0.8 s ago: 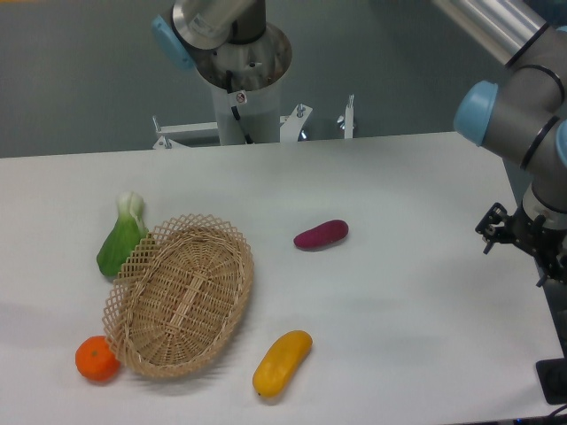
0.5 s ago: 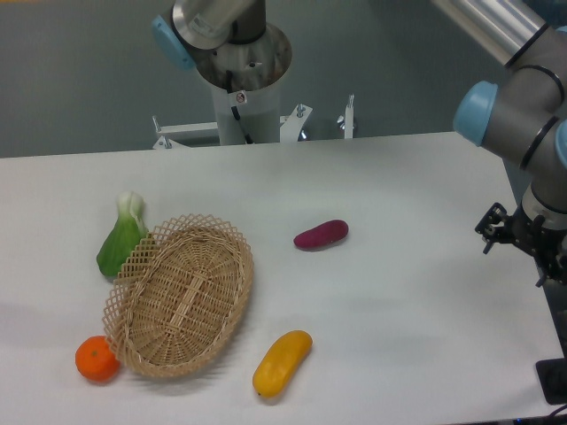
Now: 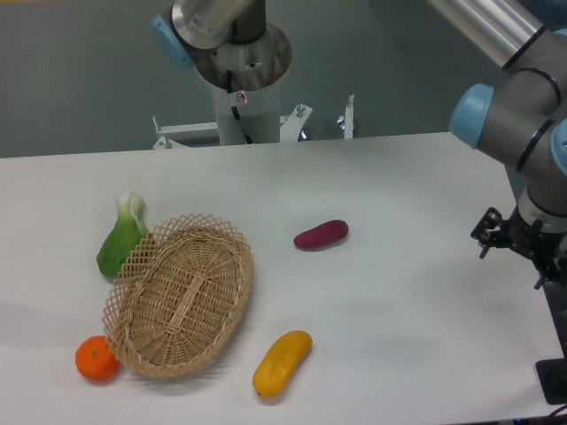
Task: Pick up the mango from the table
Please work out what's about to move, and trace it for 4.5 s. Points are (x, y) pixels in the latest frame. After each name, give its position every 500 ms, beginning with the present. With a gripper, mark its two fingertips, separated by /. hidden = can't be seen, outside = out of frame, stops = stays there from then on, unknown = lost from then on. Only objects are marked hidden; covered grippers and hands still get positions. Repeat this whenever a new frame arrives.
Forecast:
yellow mango: (282, 363) (282, 363) (282, 363) (282, 363) (282, 363) (282, 364) (283, 367) (328, 355) (374, 344) (419, 333)
gripper: (538, 283)/(487, 254) (512, 295)/(462, 267) (434, 330)/(388, 301) (378, 345)/(336, 315) (341, 358)/(301, 329) (316, 357)/(277, 329) (307, 345)/(296, 338) (312, 346)/(301, 338) (369, 340)/(356, 334) (436, 312)/(422, 304)

